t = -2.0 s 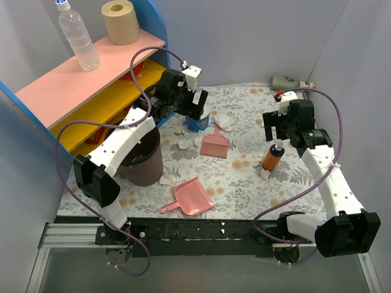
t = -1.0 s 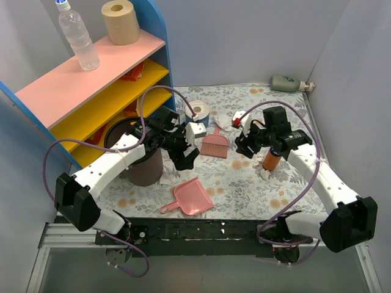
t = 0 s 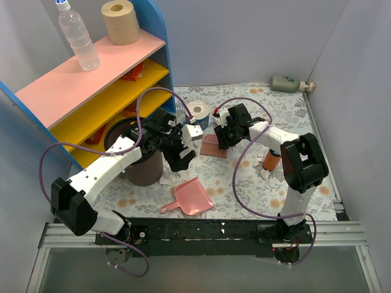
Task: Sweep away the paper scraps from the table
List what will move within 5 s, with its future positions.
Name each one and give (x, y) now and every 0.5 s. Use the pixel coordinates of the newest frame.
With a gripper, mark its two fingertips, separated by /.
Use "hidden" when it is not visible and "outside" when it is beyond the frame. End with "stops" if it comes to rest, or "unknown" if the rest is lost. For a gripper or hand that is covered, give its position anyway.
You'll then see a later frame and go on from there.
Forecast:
pink hand brush: (215, 144) (214, 143) (213, 146) (213, 146) (213, 146) (213, 146) (212, 146) (211, 149) (210, 155) stops
robot's left gripper: (180, 150)/(188, 168) (182, 145)/(190, 164) (186, 143)/(195, 161) (193, 144)/(205, 158) (186, 147)/(197, 162) (185, 146)/(195, 162) (188, 139)/(199, 155) (188, 138)/(200, 153) (195, 133)/(207, 149) (197, 144)/(208, 157) (195, 154)/(205, 162)
robot's right gripper: (219, 148)/(226, 143) (221, 151)/(226, 149) (227, 146)/(227, 146) (223, 150)/(232, 146) (222, 158)/(230, 157) (224, 152)/(228, 152) (223, 151)/(228, 150) (226, 154)/(226, 154) (222, 142)/(222, 142) (223, 151)/(235, 141) (233, 117)/(245, 107)

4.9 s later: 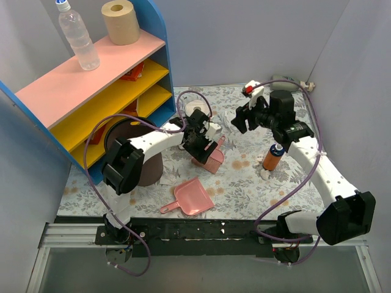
pink hand brush: (211, 156) (211, 156) (210, 156) (210, 149) (214, 147) (215, 145) (214, 145) (213, 145) (211, 143) (210, 139) (210, 139)
robot's left gripper: (195, 155)/(205, 163) (191, 154)/(198, 158) (194, 155)/(195, 156) (196, 149)/(197, 150) (202, 141)/(203, 142) (202, 137)/(203, 141) (208, 133)/(211, 145) (215, 139)/(216, 141) (212, 137)/(213, 139) (209, 132)/(210, 133) (210, 132)/(210, 133)
robot's right gripper: (232, 121)/(243, 112) (238, 112)/(251, 102) (237, 121)/(253, 110) (232, 134)/(244, 121) (232, 147)/(237, 132) (234, 148)/(234, 147) (234, 148)/(234, 147) (232, 146)/(232, 145) (233, 137)/(235, 128) (232, 133)/(231, 130) (230, 130)/(230, 128)

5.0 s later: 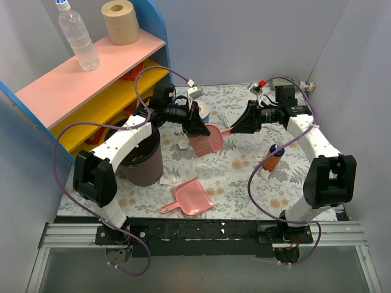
pink hand brush: (210, 139) (210, 139) (210, 139) (210, 140) (220, 136) (239, 133) (238, 140) stops
robot's left gripper: (210, 132)/(210, 133) (210, 132)/(210, 134) (210, 132)/(211, 133) (211, 133)/(211, 134) (207, 128)/(211, 135) (192, 159)/(193, 173) (176, 180)/(177, 193) (175, 189)/(175, 204) (176, 190)/(178, 205) (175, 191)/(178, 201) (178, 186)/(181, 196)
robot's right gripper: (230, 130)/(230, 128) (226, 134)/(226, 133) (226, 134)/(226, 132) (226, 133)/(226, 131) (234, 129)/(234, 128) (250, 131)/(251, 130) (250, 138)/(251, 137) stops

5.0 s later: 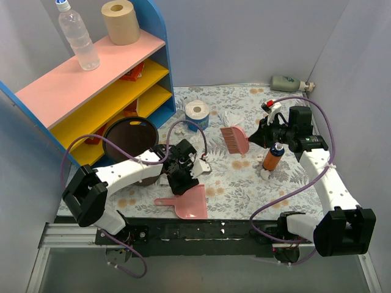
pink hand brush: (238, 140) (240, 139) (242, 138) (259, 122) hidden (271, 115) (250, 114) hidden (260, 117) (253, 116) (260, 144)
pink dustpan: (187, 202) (187, 202) (189, 201) (197, 191) stops
long white paper scrap: hidden hidden hidden hidden (269, 125) (269, 125) (269, 125) (269, 125) (260, 131) (244, 144) (244, 144)
robot's left gripper: (179, 185)/(182, 195) (184, 185)/(186, 191) (186, 186)/(187, 187) (190, 177)/(191, 178) (191, 168)/(197, 178) (183, 168)/(190, 185) (183, 163)/(192, 182) (182, 158)/(193, 177) (181, 154)/(192, 173) (181, 154)/(192, 173) (184, 155)/(195, 173)
robot's right gripper: (249, 137)/(250, 137) (251, 137)/(252, 136) (253, 136)/(254, 135) (266, 121)/(267, 121) (279, 104)/(280, 104) (270, 109)/(271, 108) (255, 114)/(256, 113) (274, 107)/(275, 107) (260, 119)/(261, 118) (257, 114)/(258, 113) (257, 159)/(258, 158)

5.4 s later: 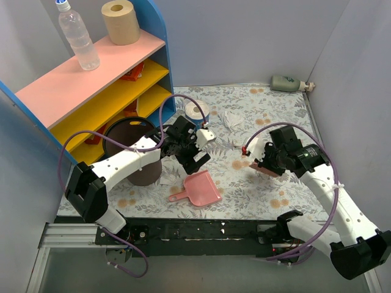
pink hand brush: (266, 167) (237, 144) (247, 146) (247, 143) (246, 139) (246, 141) (249, 140) (253, 138) (255, 138) (255, 139) (250, 145)
small crumpled paper scrap: (263, 174) (236, 163) stops
robot's left gripper: (187, 153)/(198, 171) (188, 153)/(199, 171) (182, 160)/(192, 179) (177, 178)/(178, 198) (176, 188)/(179, 202) (178, 193)/(179, 200) (178, 194)/(180, 200) (181, 192)/(183, 197) (184, 183)/(190, 195) (180, 188)/(184, 198) (180, 189)/(181, 194)
robot's right gripper: (269, 166)/(270, 165) (244, 142)/(244, 141) (252, 144)/(253, 143) (250, 141)/(251, 140) (250, 138)/(251, 137) (251, 140)/(252, 139) (252, 137)/(253, 136) (256, 136)/(257, 135) (257, 136)/(258, 135) (257, 136)/(258, 136) (256, 141)/(257, 140)

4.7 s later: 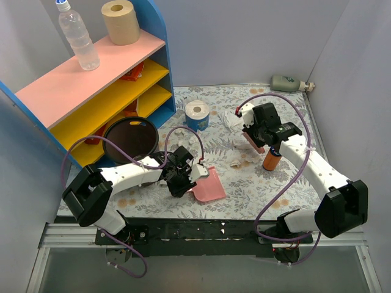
pink hand brush: (255, 140) (245, 149) (234, 135) (232, 142) (225, 155) (231, 158) (250, 152) (237, 160) (232, 159) (238, 152) (241, 150)
pink dustpan: (203, 186) (203, 184) (205, 180) (202, 180) (198, 175) (199, 174) (198, 179) (207, 180) (214, 175) (215, 176) (216, 178)
long white paper scrap: (244, 144) (238, 152) (217, 156) (216, 157) (211, 162) (206, 171) (206, 178) (214, 179) (217, 173) (216, 175) (215, 177)
small crumpled paper scrap: (236, 163) (236, 163) (221, 173) (221, 173) (222, 177) (224, 182) (224, 182) (223, 182) (221, 181) (218, 182) (218, 184)
crumpled white paper scrap: (252, 159) (251, 162) (247, 165) (247, 165) (247, 165) (247, 165) (247, 165) hidden (223, 171) (221, 173) (221, 175)
robot's left gripper: (180, 191)/(181, 196) (179, 188)/(181, 193) (181, 185)/(183, 189) (177, 186)/(179, 191) (170, 183)/(173, 187) (176, 178)/(179, 182) (172, 183)/(173, 188) (182, 184)/(183, 189) (189, 180)/(193, 188) stops
robot's right gripper: (257, 139)/(258, 138) (248, 147)/(249, 146) (239, 132)/(240, 131) (235, 136)/(236, 136) (230, 155)/(230, 154) (233, 143)/(234, 143) (257, 149)/(258, 148) (238, 157)/(239, 156) (239, 153)/(240, 153) (247, 146)/(248, 146) (251, 143)/(252, 143)

